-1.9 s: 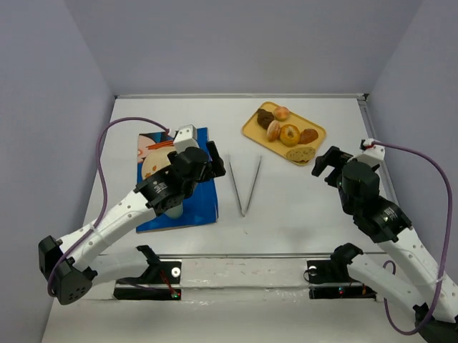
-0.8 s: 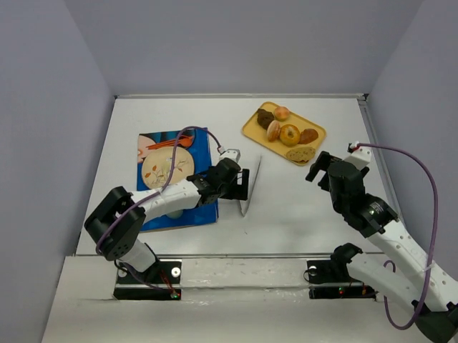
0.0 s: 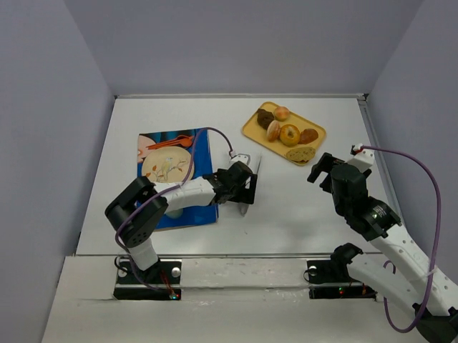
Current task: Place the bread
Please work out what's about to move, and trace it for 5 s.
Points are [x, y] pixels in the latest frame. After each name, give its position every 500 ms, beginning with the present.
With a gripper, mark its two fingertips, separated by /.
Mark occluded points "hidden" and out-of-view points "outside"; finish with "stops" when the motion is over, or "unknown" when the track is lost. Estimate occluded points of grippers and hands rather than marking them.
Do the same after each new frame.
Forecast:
metal tongs: [244, 184] [244, 184] [244, 183] [241, 178] [249, 156] [262, 138] [264, 141] [257, 134] [196, 134] [178, 164] [173, 166]
oval golden bread roll: [273, 131] [273, 131] [273, 131] [273, 131] [273, 131] [273, 131] [276, 132] [268, 117] [201, 96] hidden hidden
robot's left gripper: [230, 193]/[251, 197] [232, 189]/[253, 194] [234, 185]/[253, 189] [236, 184]/[245, 185] [246, 161]/[256, 164] [258, 142]/[269, 145] [261, 149]/[269, 152] [257, 143]/[260, 144] [182, 150]/[188, 148] [166, 181]/[177, 175] [165, 177]/[178, 170]

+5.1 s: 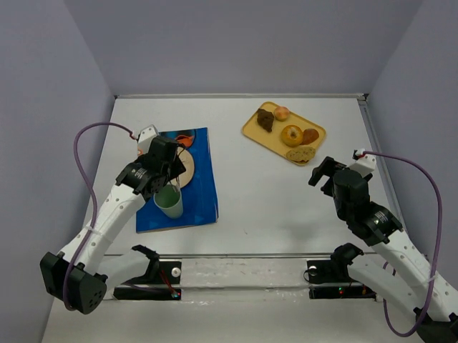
metal tongs: [172, 165] [204, 134] [252, 125] [265, 123] [262, 127] [261, 128] [231, 134] [193, 166] [186, 172] [188, 162] [203, 150]
dark brown croissant: [266, 119] [266, 119] [266, 119] hidden hidden hidden [250, 101] hidden hidden hidden [182, 163]
robot's left gripper: [165, 172]/[179, 166] [199, 140]/[212, 137] [251, 128]/[265, 128] [253, 129]/[270, 129] [255, 136]/[269, 137] [258, 136]/[267, 137] [216, 131]/[227, 129] [183, 178]/[193, 176] [176, 184]/[194, 180] [176, 176]/[194, 172] [197, 145]/[211, 142]

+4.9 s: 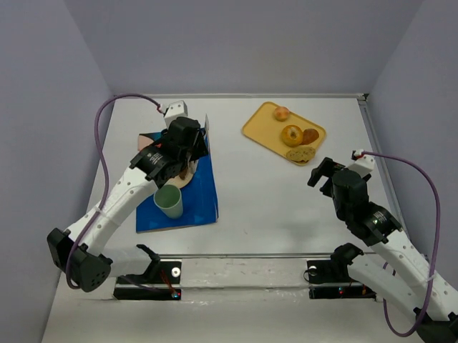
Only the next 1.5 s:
metal tongs: [195, 144] [229, 169] [240, 197] [243, 204]
robot's left gripper: [188, 148]/[203, 144] [222, 175]/[236, 174] [228, 201]/[248, 202] [227, 189]/[251, 190]

